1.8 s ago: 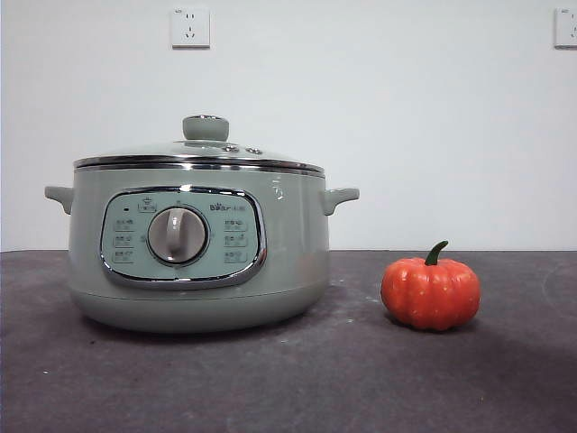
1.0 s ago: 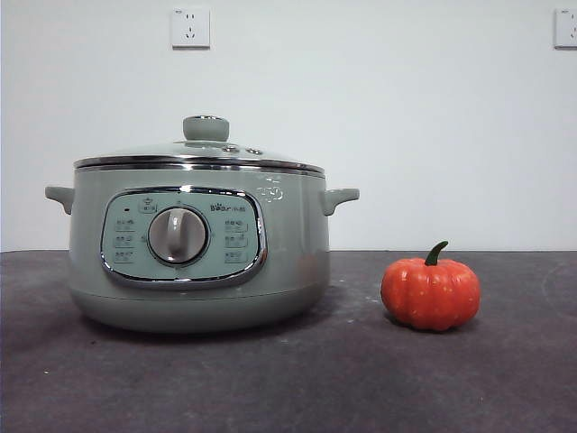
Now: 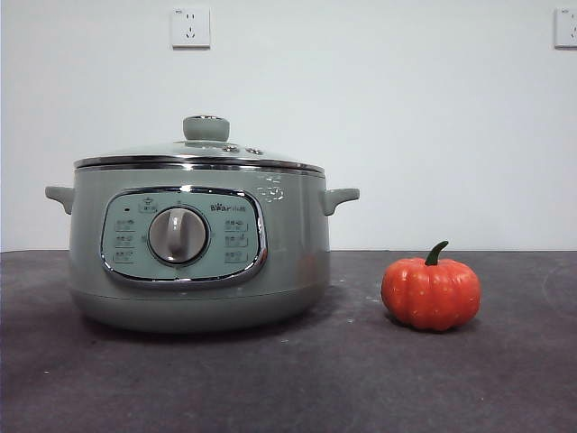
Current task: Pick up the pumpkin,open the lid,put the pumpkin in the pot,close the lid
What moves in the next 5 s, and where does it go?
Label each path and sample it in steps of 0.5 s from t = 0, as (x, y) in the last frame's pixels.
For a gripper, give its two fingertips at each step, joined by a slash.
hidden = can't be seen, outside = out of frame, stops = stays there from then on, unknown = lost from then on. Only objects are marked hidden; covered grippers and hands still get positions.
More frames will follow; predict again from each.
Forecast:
small orange pumpkin: (431, 291) (431, 291) (431, 291) (431, 289) (443, 199) (476, 54) (496, 22) (498, 23) (488, 23) (404, 43) (256, 104)
glass pot lid with green knob: (199, 151) (199, 151) (199, 151) (199, 151) (199, 151) (199, 151) (199, 151) (199, 151) (194, 134) (134, 51) hidden
left gripper: outside outside outside outside outside (91, 63)/(137, 40) (174, 125)/(231, 108) (183, 141)/(236, 135) (182, 114)/(222, 110) outside outside
right gripper: outside outside (394, 231)/(471, 237) (390, 294)/(471, 285) (406, 198)/(484, 198) (436, 43)/(522, 61) (454, 6)/(545, 30) (455, 7)/(546, 31) (448, 4)/(536, 31) (368, 24)/(448, 57) (222, 92)/(292, 116)

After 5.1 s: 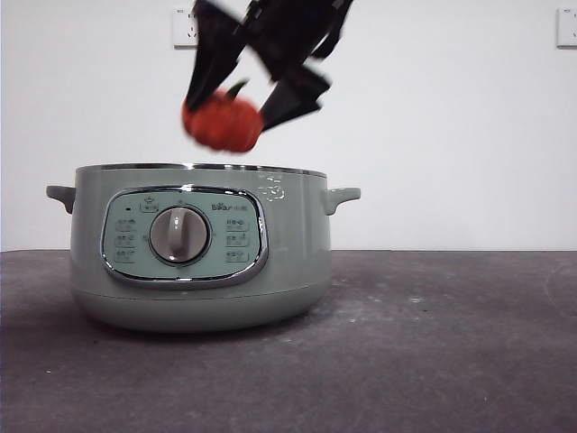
glass pot lid with green knob: hidden hidden (45, 0) (76, 6) (137, 60) (177, 120) (198, 145) (197, 150) stops
left gripper: outside outside outside outside (137, 40)/(183, 35) (167, 99)/(209, 96) (189, 131)/(229, 127) (188, 135)/(229, 132) (169, 102)/(227, 88) outside outside
right gripper: (189, 110)/(258, 130) (182, 208)/(245, 217) (169, 213)/(252, 219) outside outside outside outside outside outside outside outside

